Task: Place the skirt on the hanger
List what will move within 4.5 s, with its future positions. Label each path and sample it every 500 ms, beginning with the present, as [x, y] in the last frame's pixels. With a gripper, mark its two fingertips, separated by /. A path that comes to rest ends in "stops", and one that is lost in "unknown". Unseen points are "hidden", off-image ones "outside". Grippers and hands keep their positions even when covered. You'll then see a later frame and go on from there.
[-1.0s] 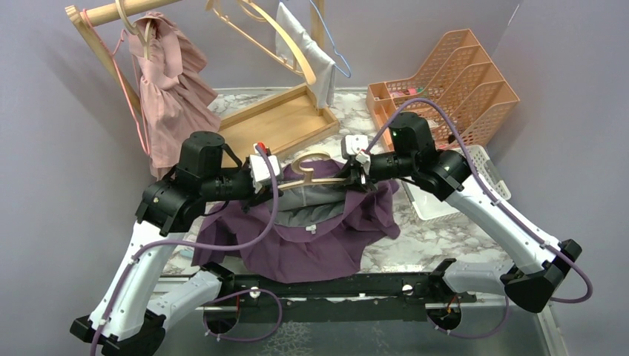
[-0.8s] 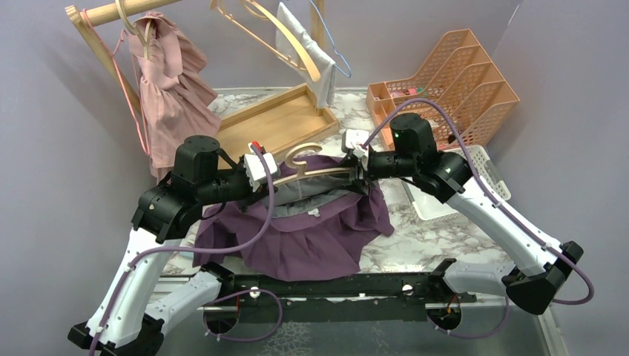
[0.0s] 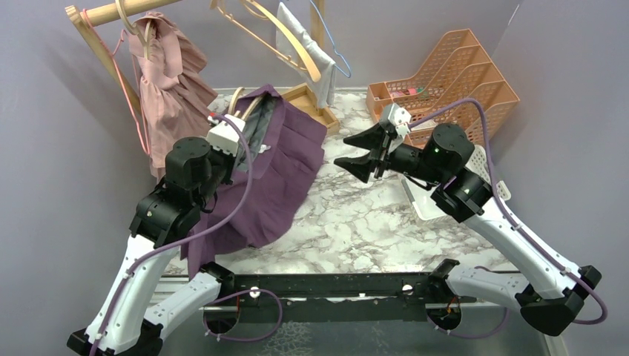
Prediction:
purple skirt: [258, 177] [228, 143] [222, 116] [233, 100] [227, 93] [229, 93] [231, 99] [228, 100] [228, 99] [231, 103]
wooden hanger: [242, 118] [206, 69] [200, 28] [204, 19] [198, 13] [200, 12] [200, 14] stops
robot's left gripper: [229, 151]/[230, 151] [205, 114]/[206, 114] [210, 81]/[210, 80] [215, 56]/[216, 56] [209, 45]/[210, 45] [212, 48]/[213, 48] [204, 37]/[223, 33] [176, 73]/[203, 70] [188, 177]/[223, 175] [150, 205]/[188, 201]
robot's right gripper: [335, 159]/[343, 140] [317, 147]/[326, 138] [326, 149]/[335, 140] [329, 152]/[338, 143] [331, 150]/[340, 141] [333, 148]/[343, 139] [340, 152]/[354, 142] [364, 159]/[390, 153] [396, 171]/[426, 172] [436, 165]/[467, 167]

